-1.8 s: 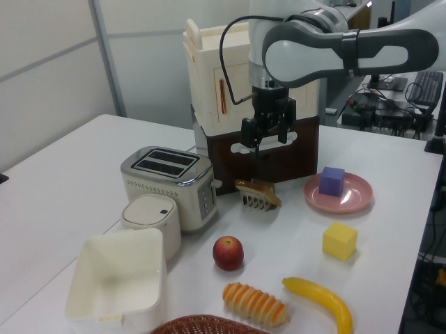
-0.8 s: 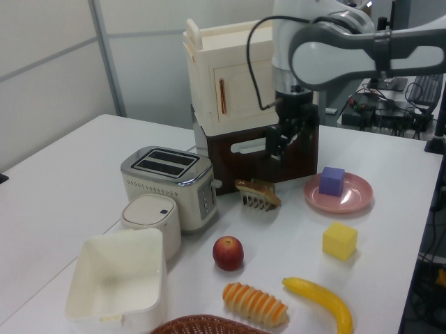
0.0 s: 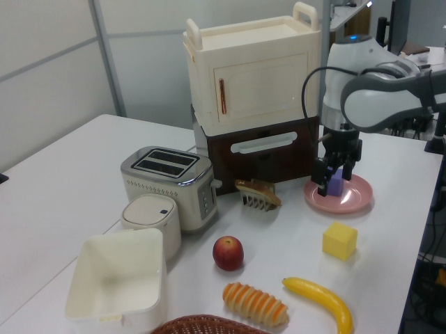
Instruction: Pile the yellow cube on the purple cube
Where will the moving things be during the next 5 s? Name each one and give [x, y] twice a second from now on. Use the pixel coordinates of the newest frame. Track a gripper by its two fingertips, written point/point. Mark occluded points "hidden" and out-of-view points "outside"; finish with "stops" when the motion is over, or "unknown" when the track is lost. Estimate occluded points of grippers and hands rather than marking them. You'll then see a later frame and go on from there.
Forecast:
yellow cube: [339, 241] [339, 241] [339, 241] [339, 241] [339, 241] [340, 240] [342, 238] [343, 228] [342, 205] [346, 175] [342, 160]
gripper: [346, 179]/[323, 194] [357, 189]/[335, 203] [358, 203]/[336, 218] [348, 215]/[328, 232] [351, 220]/[331, 238] [351, 223]/[332, 242] [348, 229]/[337, 240] [349, 225]/[338, 236] [349, 196]/[336, 205] [354, 166]/[339, 172] [352, 152]/[337, 156]

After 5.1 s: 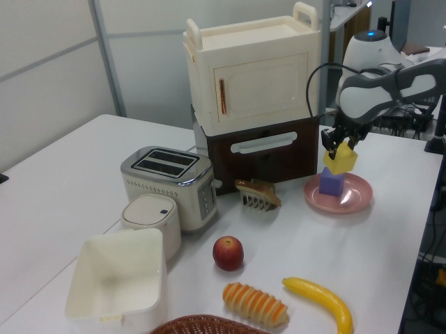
gripper: [349, 152]/[334, 157] [345, 152]/[329, 156] [347, 151]/[331, 156] [348, 154]/[332, 158] [347, 154]/[331, 158] [348, 150]/[332, 155] [349, 152]/[333, 157] [346, 153]/[330, 158] [346, 155]/[330, 159] [349, 152]/[322, 160] [330, 141]/[304, 150]

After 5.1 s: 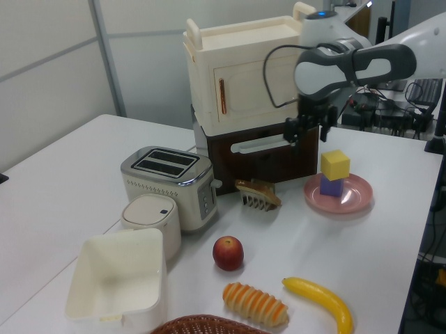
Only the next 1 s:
gripper: [321, 142]/[295, 152] [287, 154]/[263, 170] [286, 152]/[262, 169]

